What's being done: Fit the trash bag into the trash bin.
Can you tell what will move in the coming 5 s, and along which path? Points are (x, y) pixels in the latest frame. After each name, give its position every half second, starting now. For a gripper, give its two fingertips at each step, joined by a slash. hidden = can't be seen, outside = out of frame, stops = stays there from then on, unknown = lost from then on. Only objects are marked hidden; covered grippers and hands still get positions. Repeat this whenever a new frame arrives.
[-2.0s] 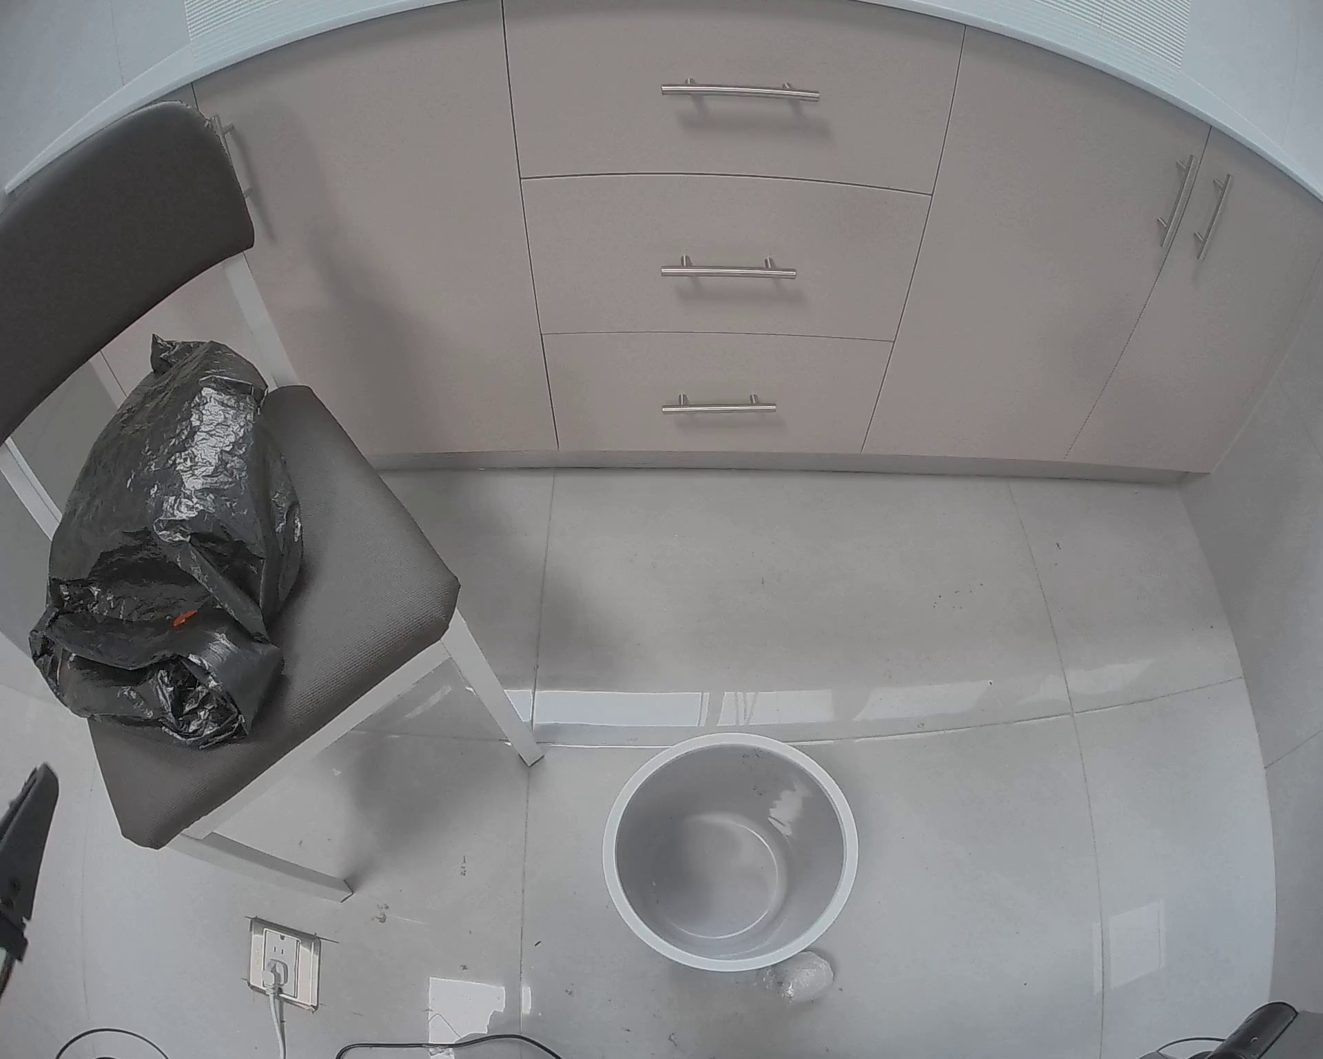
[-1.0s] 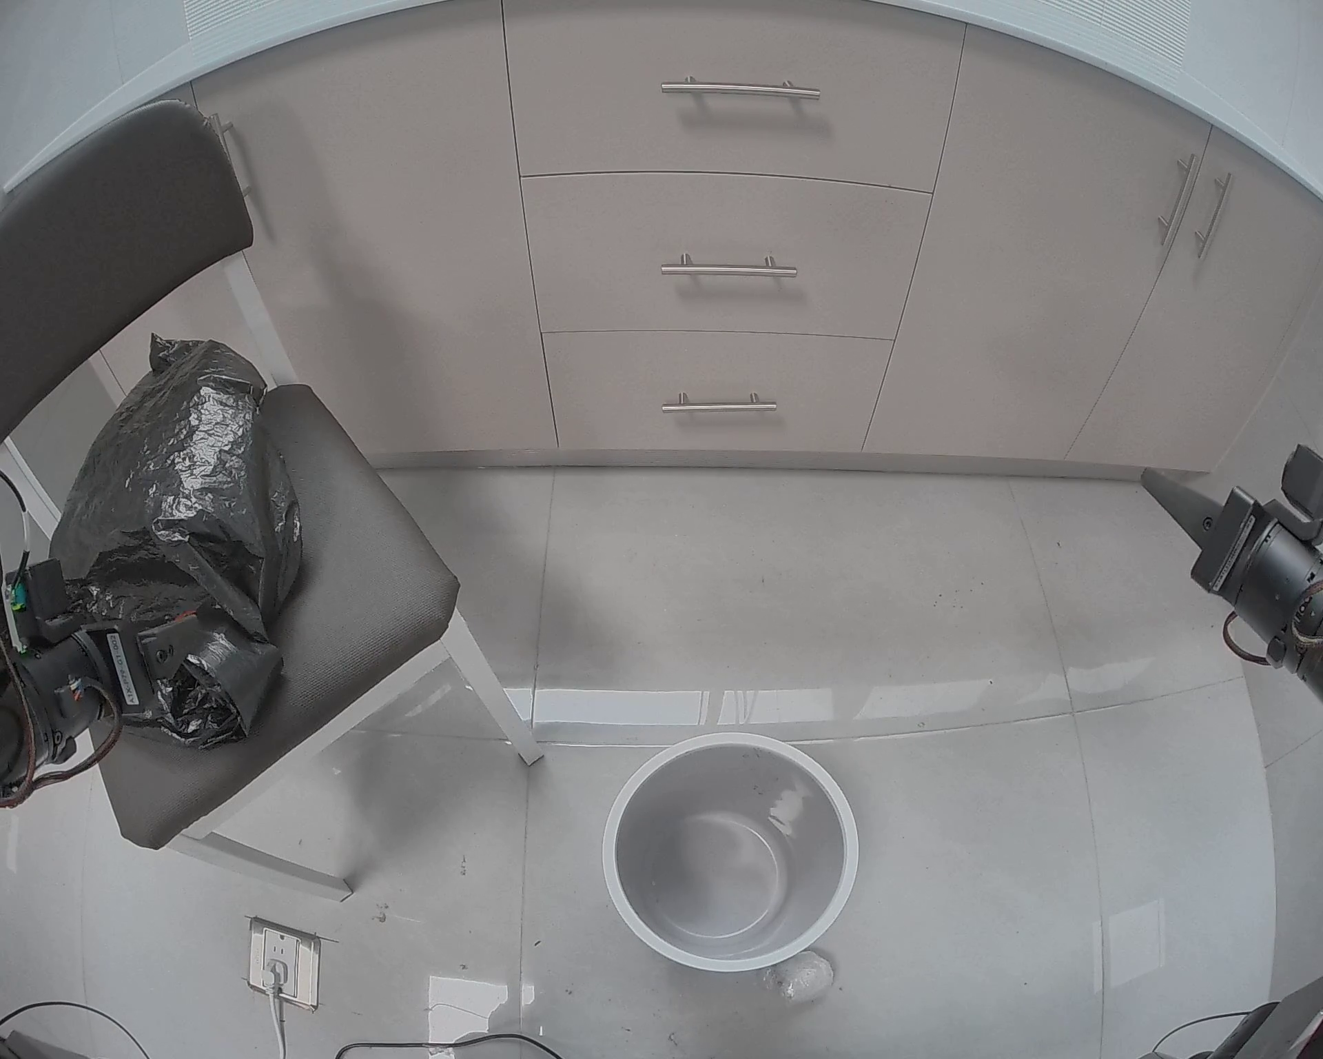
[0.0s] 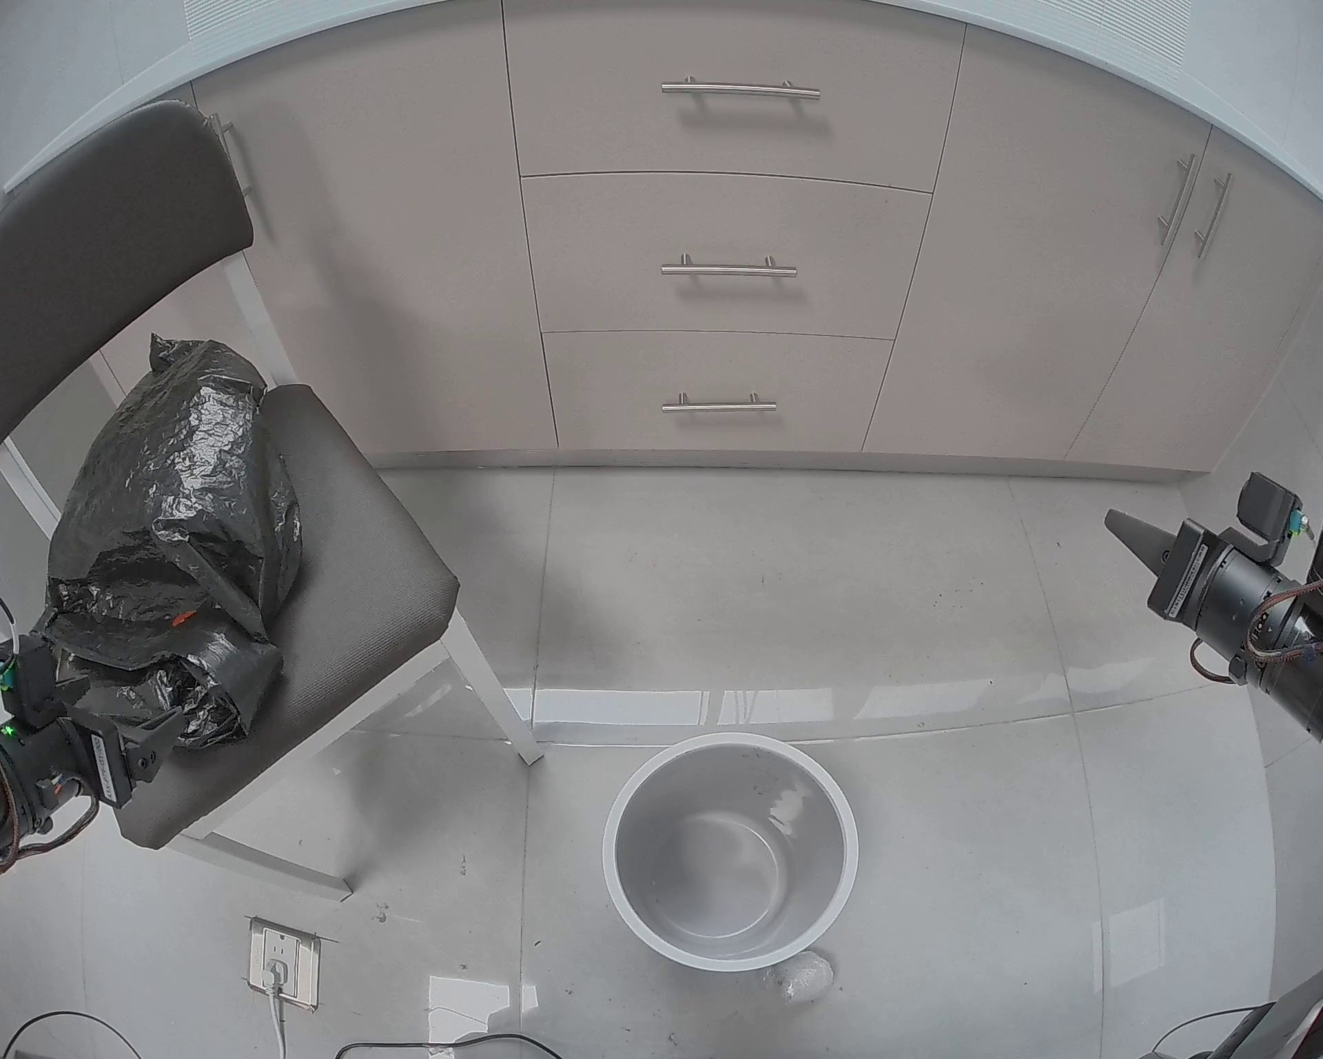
black trash bag: (172, 548) (172, 548) (172, 547) (172, 547) (170, 539) (169, 529) (209, 515) (294, 461) (602, 414) (686, 437) (723, 452)
robot's left gripper: (85, 685)/(175, 716) (64, 618)/(150, 701) (113, 626)/(190, 724) (141, 606)/(215, 702) (159, 566)/(225, 644) (225, 594)/(229, 598) (272, 469)/(276, 468) (358, 334)/(359, 327) (547, 188)/(550, 179) (664, 257)/(671, 251) (660, 256)/(667, 249)
robot's right gripper: (1115, 515)/(1118, 516) (1114, 515)/(1117, 517) (1115, 515)/(1118, 516) (1115, 513)/(1118, 514) (1115, 514)/(1118, 515) (1115, 514)/(1118, 516) (1114, 517)/(1117, 518) (1095, 542)/(1098, 543) (990, 613)/(994, 613) (819, 797)/(920, 736) (684, 820)/(815, 756)

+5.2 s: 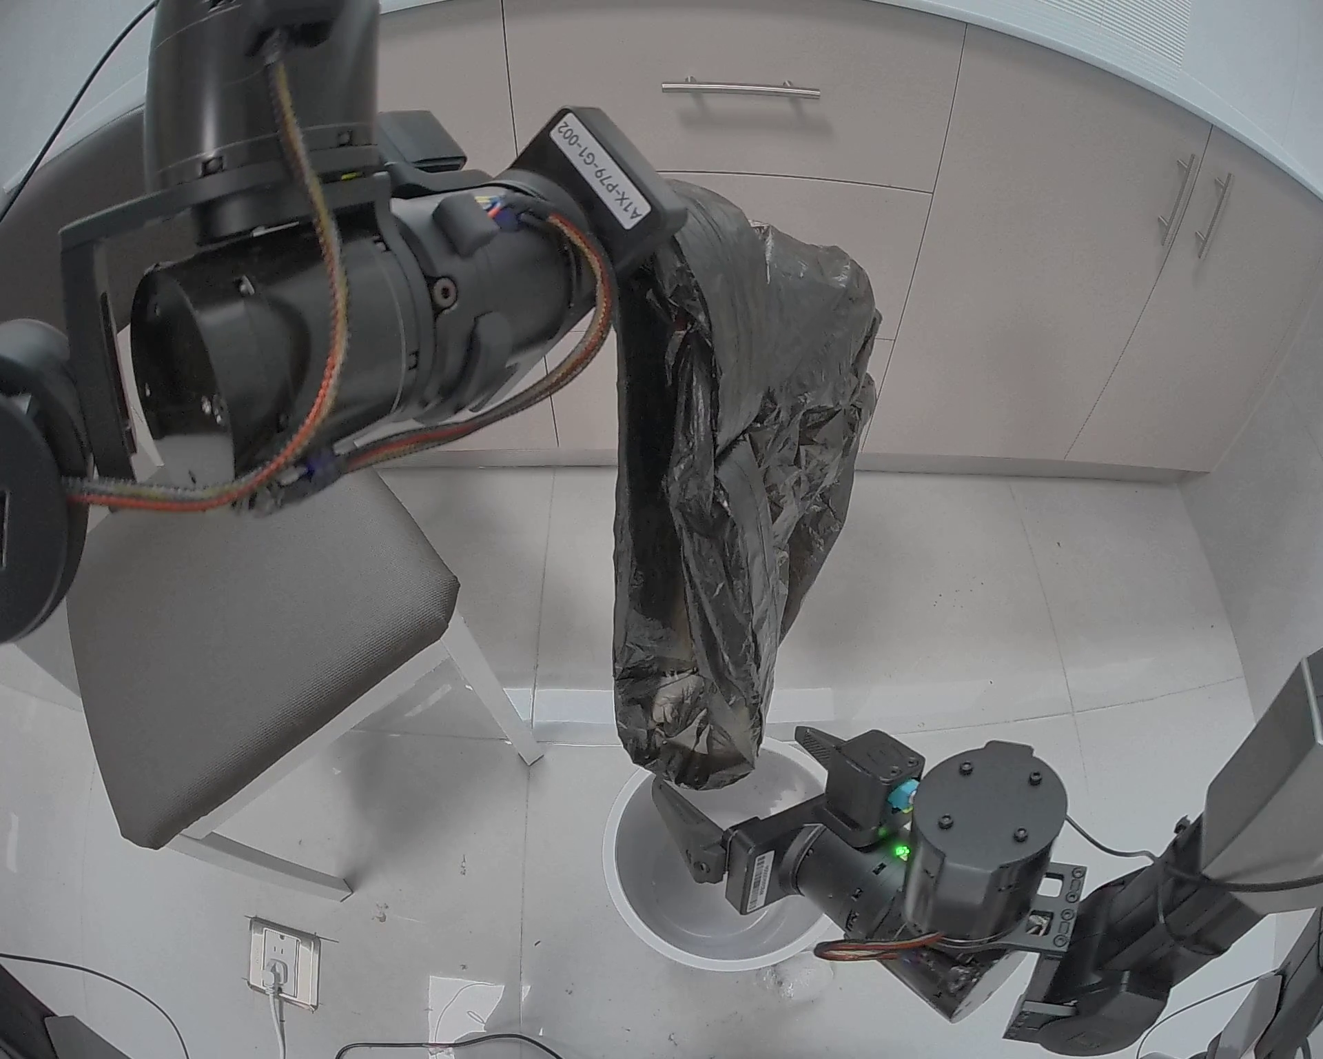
black trash bag: (726, 455) (672, 426) (655, 430) (670, 420) (699, 426) (718, 517) (736, 643) (765, 729) (789, 758) (802, 800) (720, 793)
robot's left gripper: (640, 241)/(646, 235) (619, 223)/(626, 217) (608, 206)/(615, 199) (626, 204)/(633, 197) (631, 222)/(638, 215) (638, 263)/(645, 256) (610, 464)/(616, 460) (621, 640)/(627, 637) (668, 661)/(674, 657) (696, 716)/(702, 711) (734, 759)/(740, 755)
robot's right gripper: (667, 777)/(803, 731) (683, 727)/(820, 701) (649, 708)/(787, 683) (653, 668)/(780, 651) (715, 667)/(722, 666) (746, 704)/(752, 701) (823, 788)/(826, 786) (869, 837)/(872, 836) (894, 894)/(897, 893) (945, 949)/(947, 947) (1004, 980)/(1006, 978)

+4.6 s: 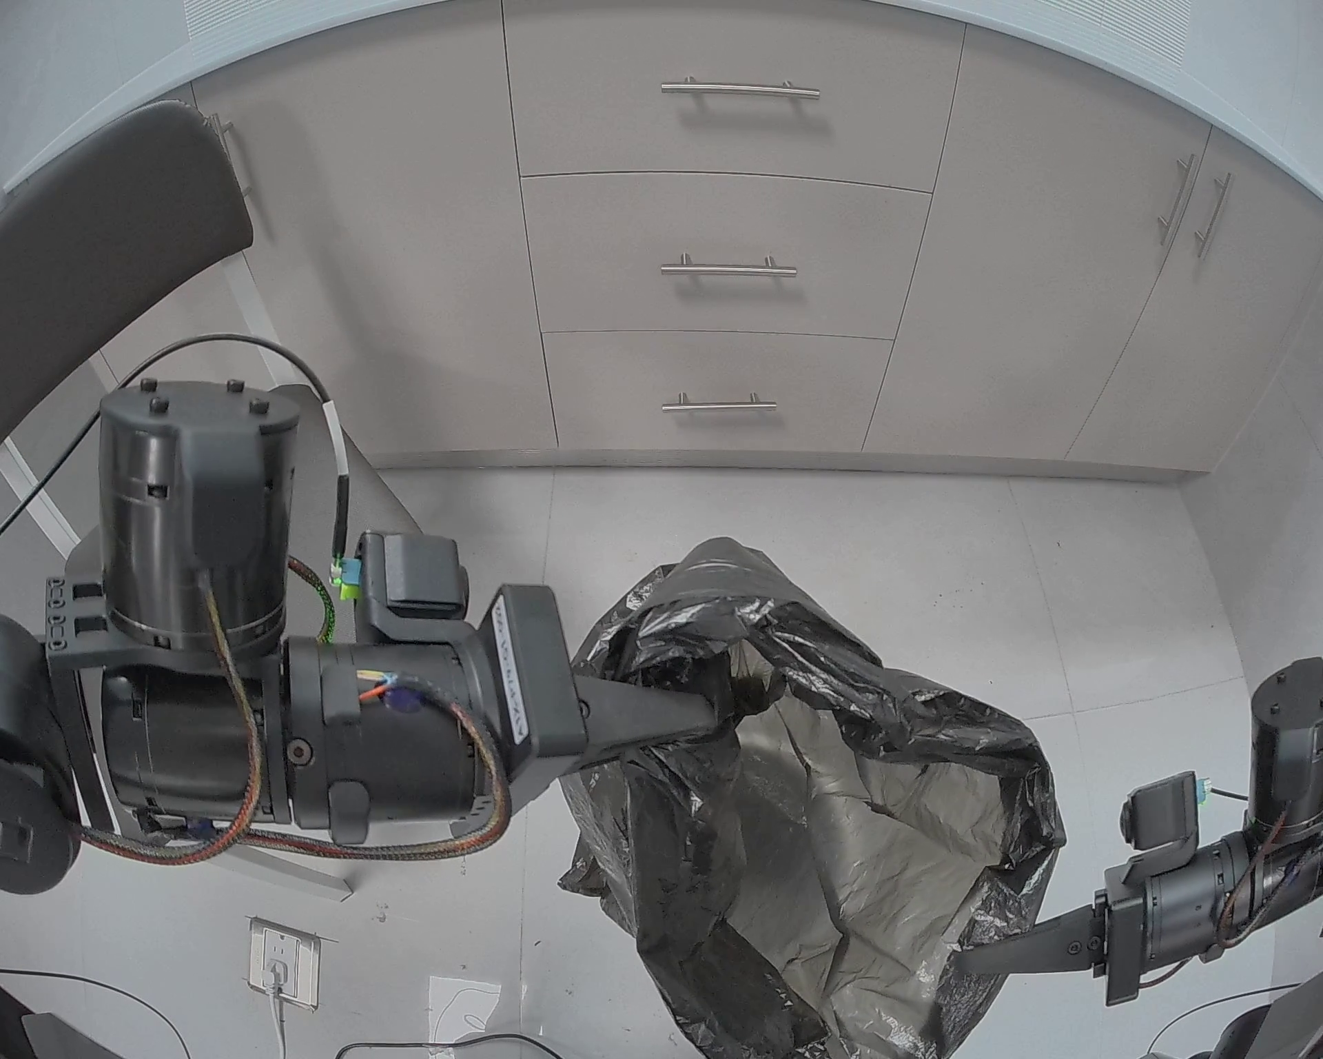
black trash bag: (804, 811) (699, 788) (697, 720) (693, 658) (688, 603) (683, 598) (684, 599) (683, 592) (683, 584) (686, 592) (696, 666)
robot's left gripper: (700, 720)/(706, 716) (739, 765)/(745, 761) (743, 754)/(748, 750) (744, 597)/(749, 590) (724, 535)/(729, 527) (721, 534)/(726, 527) (721, 537)/(726, 529) (720, 536)/(725, 529) (715, 526)/(720, 518) (710, 532)/(715, 524) (665, 582)/(669, 576)
robot's right gripper: (962, 956)/(964, 954) (1003, 981)/(1004, 979) (965, 982)/(991, 954) (790, 926)/(893, 874) (717, 874)/(837, 836) (701, 805)/(823, 780) (705, 760)/(826, 739) (741, 751)/(861, 731) (724, 745)/(840, 727) (778, 738)/(783, 737) (787, 786)/(791, 785)

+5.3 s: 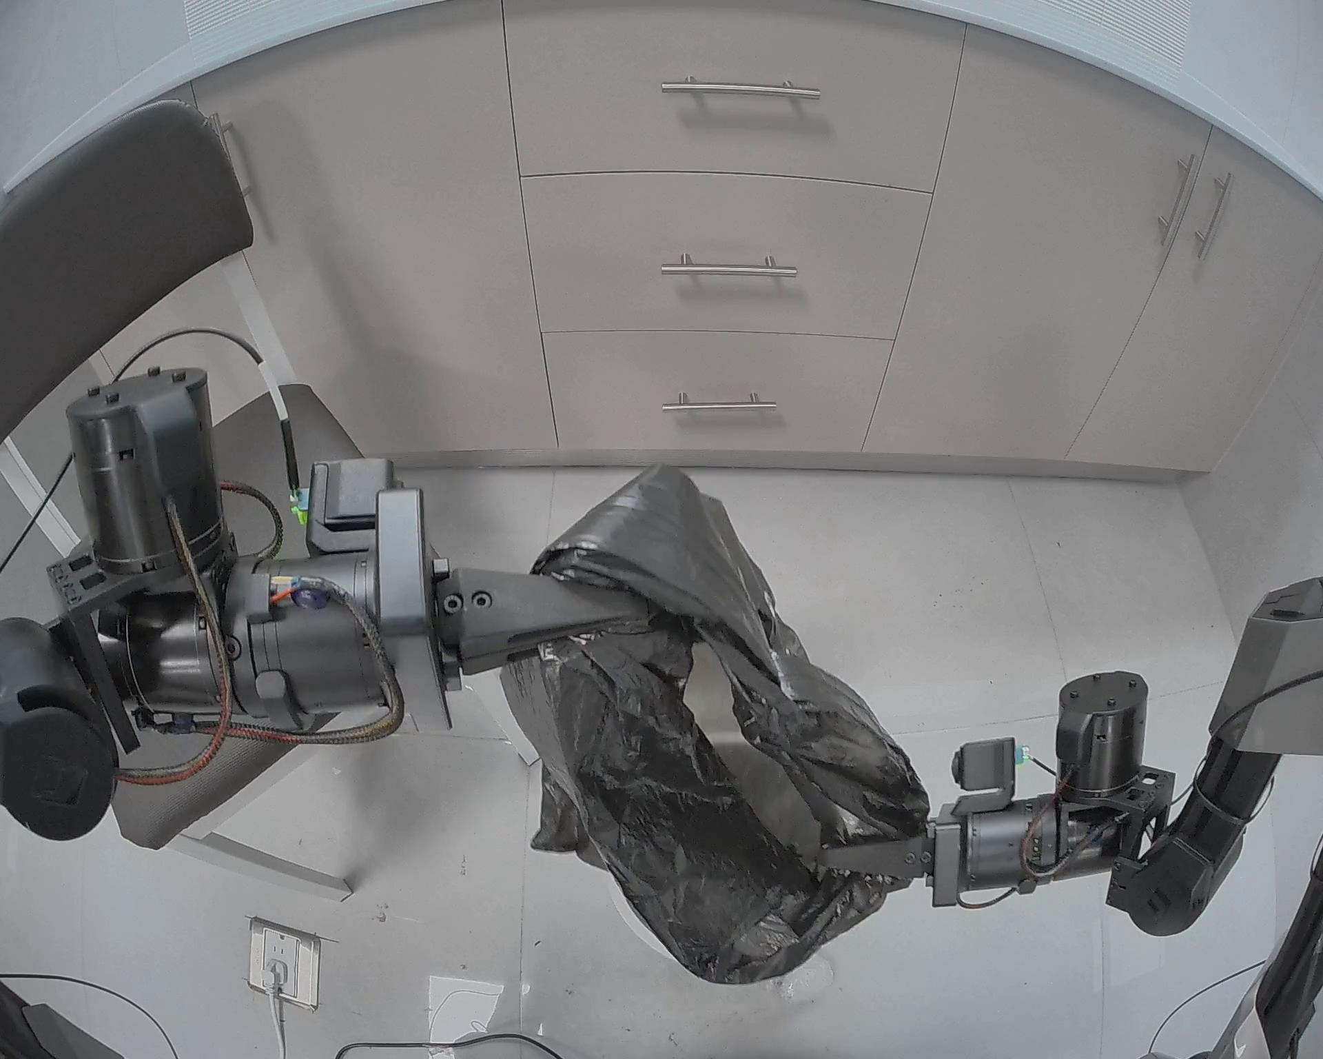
black trash bag: (707, 738) (759, 809) (808, 822) (783, 834) (744, 845) (711, 841) (728, 828) (731, 828) (727, 836) (726, 848) (720, 848)
robot's left gripper: (632, 611)/(635, 606) (666, 707)/(669, 703) (741, 766)/(744, 763) (708, 777)/(710, 774) (646, 811)/(648, 808) (609, 813)/(611, 811) (648, 808)/(650, 805) (653, 808)/(655, 805) (627, 834)/(629, 832) (623, 853)/(626, 851) (626, 856)/(629, 854)
robot's right gripper: (823, 854)/(824, 853) (881, 913)/(883, 911) (882, 914)/(883, 912) (860, 915)/(861, 913) (821, 926)/(823, 924) (763, 929)/(765, 927) (798, 893)/(800, 892) (788, 895)/(791, 894) (810, 875)/(814, 874) (830, 908)/(834, 906) (803, 942)/(879, 902)

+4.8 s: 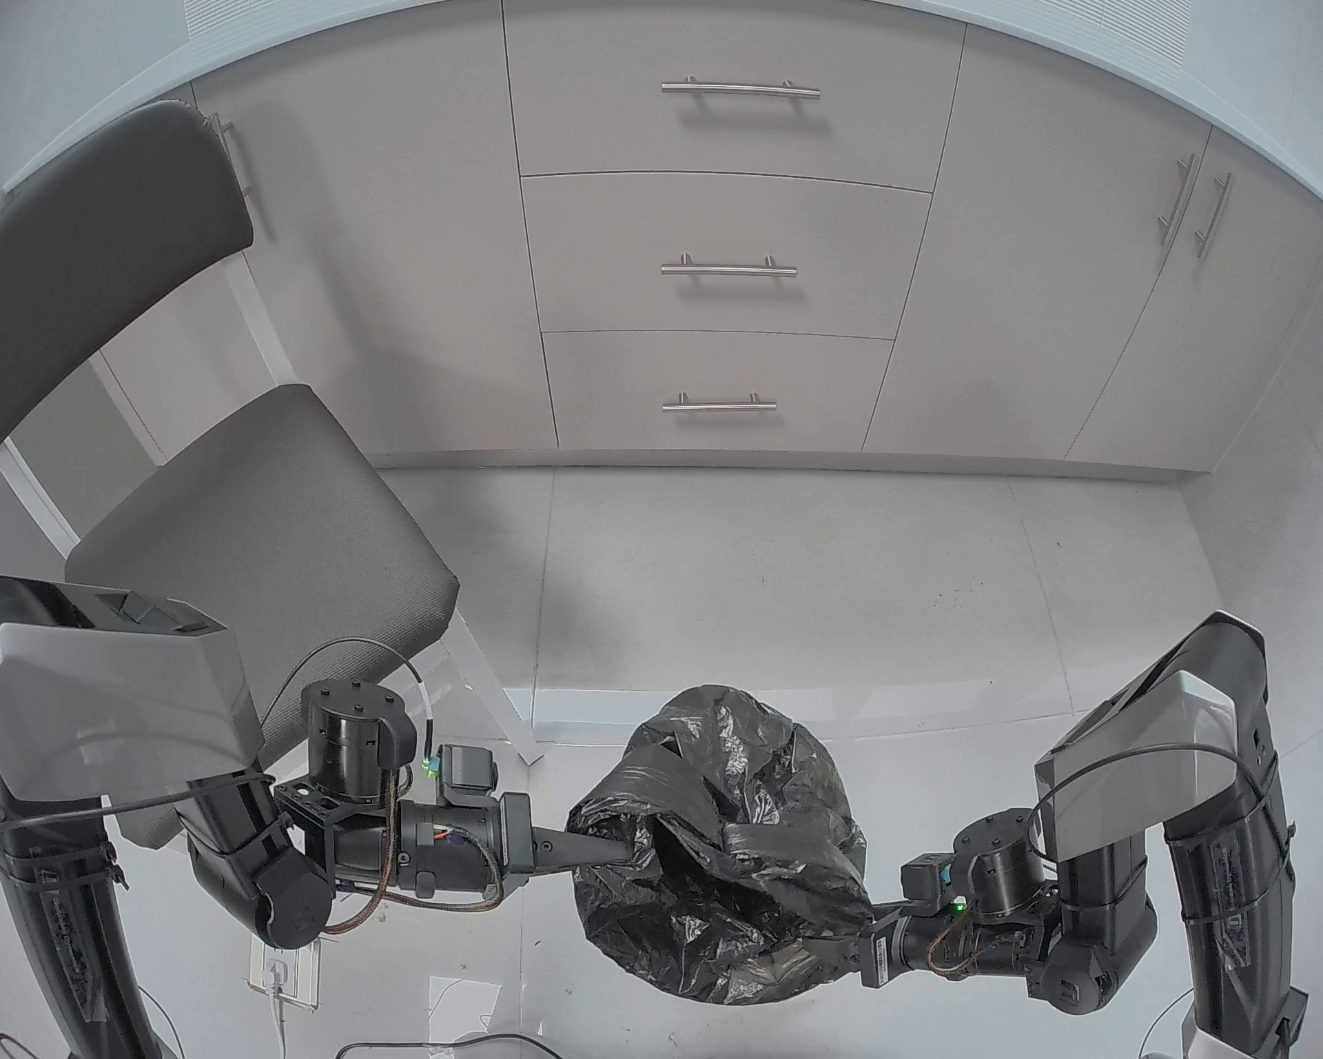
robot's left gripper: (624, 854)/(626, 852) (631, 859)/(634, 858) (632, 859)/(634, 858) (632, 844)/(635, 843) (650, 830)/(654, 830) (650, 840)/(653, 840) stops
robot's right gripper: (812, 939)/(864, 912) (794, 915)/(876, 871) (752, 875)/(843, 813) (768, 819)/(863, 763) (800, 810)/(897, 754) (789, 871)/(885, 813) (766, 689)/(865, 661) (731, 648)/(823, 630) (732, 738)/(823, 718) (707, 783)/(798, 761) (696, 798)/(785, 780)

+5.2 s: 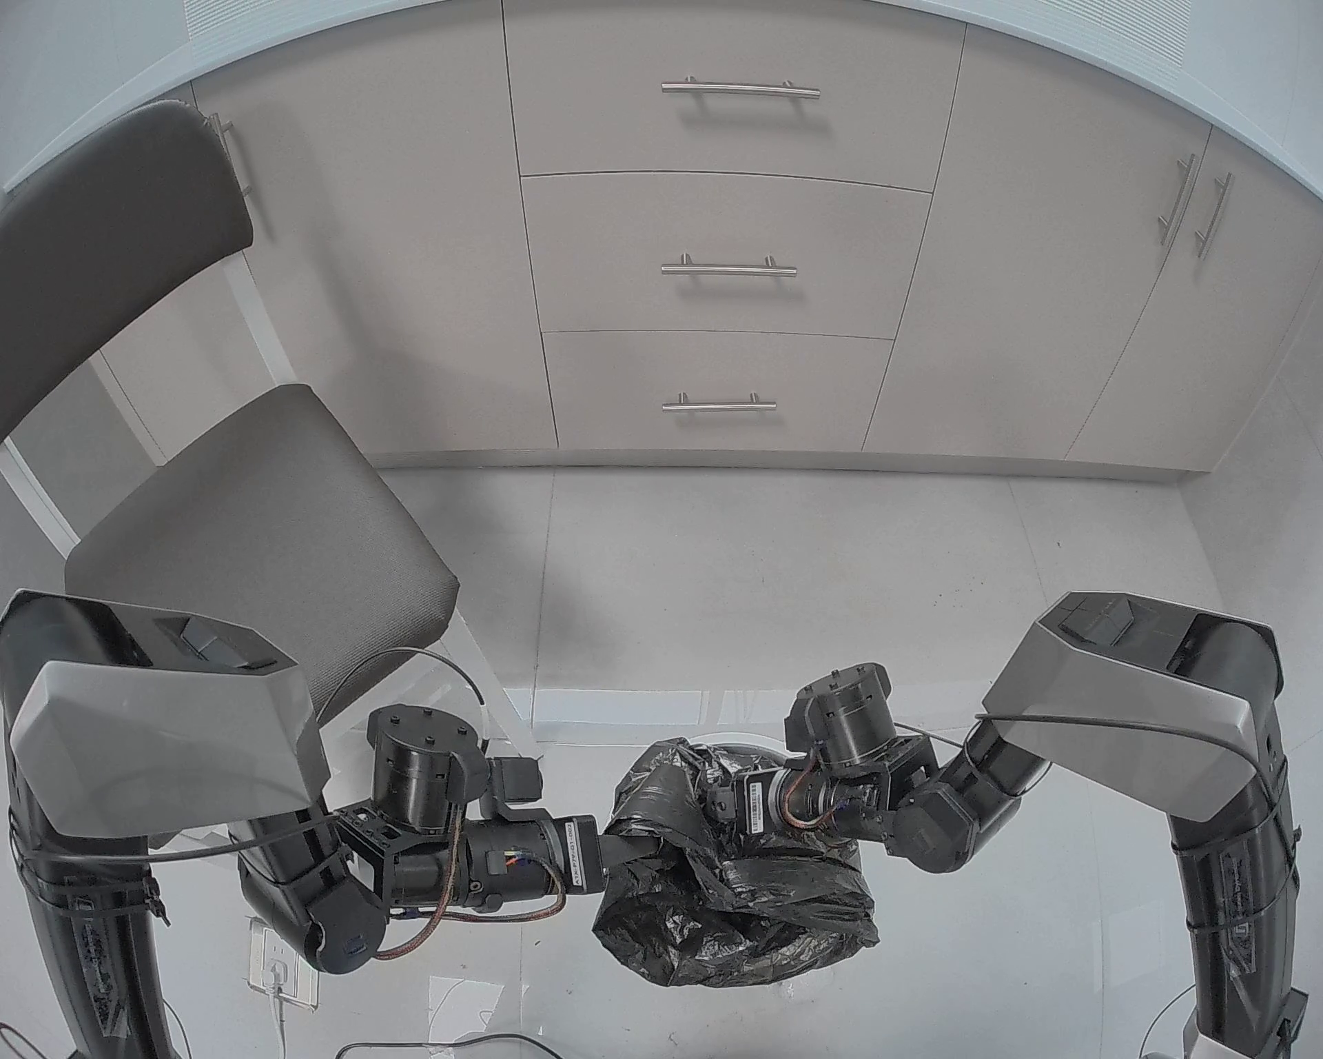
black trash bag: (732, 869) (734, 867) (732, 867) (732, 866) (732, 865) (731, 862) (731, 858) (730, 854) (727, 844) (724, 834) (721, 825)
robot's left gripper: (649, 844)/(653, 844) (649, 846)/(652, 846) (649, 846)/(652, 845) (645, 842)/(649, 841) (646, 841)/(649, 841) (645, 841)/(649, 841) (645, 841)/(649, 841) (637, 830)/(641, 830) (622, 802)/(626, 804) (614, 770)/(618, 772) (616, 741)/(620, 743)
robot's right gripper: (702, 793)/(789, 778) (704, 777)/(792, 767) (768, 794)/(866, 773) (787, 867)/(879, 791) (784, 941)/(866, 860) (746, 857)/(831, 793) (763, 809)/(856, 748) (791, 769)/(886, 715) (810, 755)/(903, 706) (820, 725)/(910, 684) (818, 722)/(904, 685)

